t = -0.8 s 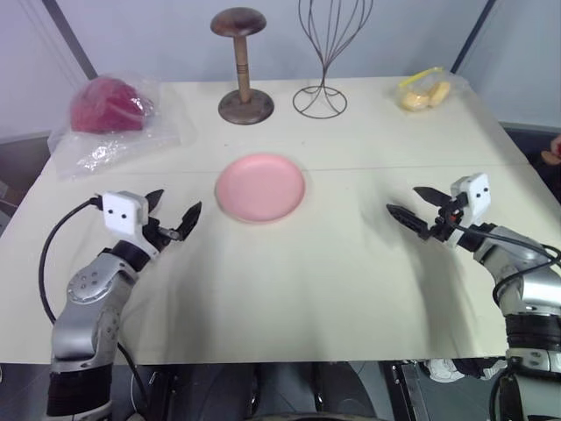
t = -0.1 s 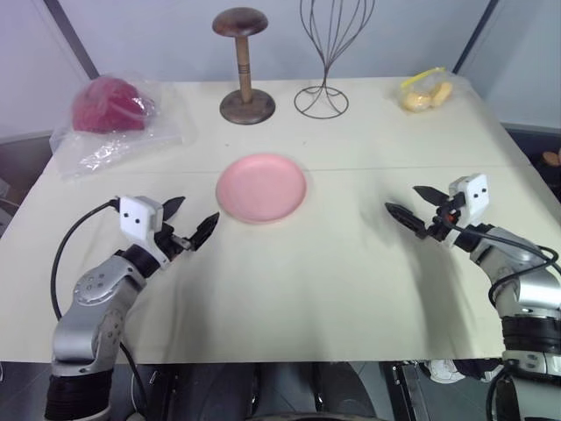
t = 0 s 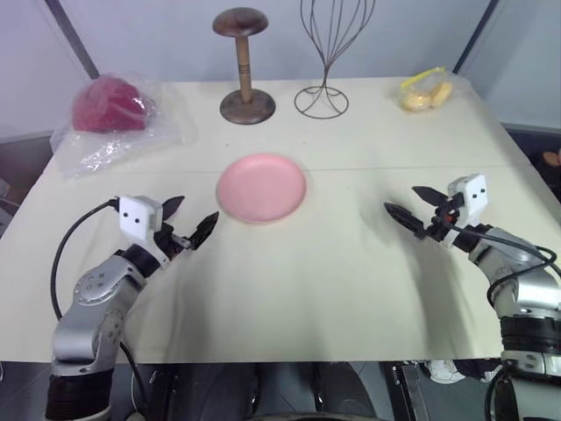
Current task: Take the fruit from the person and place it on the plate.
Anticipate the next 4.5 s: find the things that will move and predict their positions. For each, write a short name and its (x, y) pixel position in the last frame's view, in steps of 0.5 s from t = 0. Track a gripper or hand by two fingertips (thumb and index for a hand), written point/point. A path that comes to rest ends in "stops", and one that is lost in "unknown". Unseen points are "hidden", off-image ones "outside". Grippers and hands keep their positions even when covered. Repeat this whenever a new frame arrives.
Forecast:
red and yellow mango: hidden hidden (445, 96) (373, 114) (350, 120) (362, 119) (370, 124) (293, 170) (276, 173) (280, 198)
left gripper: (184, 196)/(218, 211) (182, 192)/(217, 208) (182, 183)/(217, 201) (187, 151)/(222, 178) (199, 143)/(231, 174) (211, 150)/(240, 181) (206, 156)/(236, 185) (179, 182)/(210, 201) (153, 196)/(190, 210) (160, 188)/(196, 203)
right gripper: (384, 203)/(411, 187) (383, 203)/(411, 187) (383, 203)/(410, 187) (382, 202)/(410, 186) (376, 175)/(403, 160) (365, 139)/(391, 123) (356, 132)/(381, 116) (282, 181)/(301, 161) (265, 181)/(288, 160) (287, 148)/(314, 127)
person's hand: outside outside (460, 77)/(402, 93) (383, 95)/(333, 111) (359, 101)/(309, 118) (372, 100)/(316, 121) (380, 105)/(321, 126) (444, 127)/(448, 137) outside outside

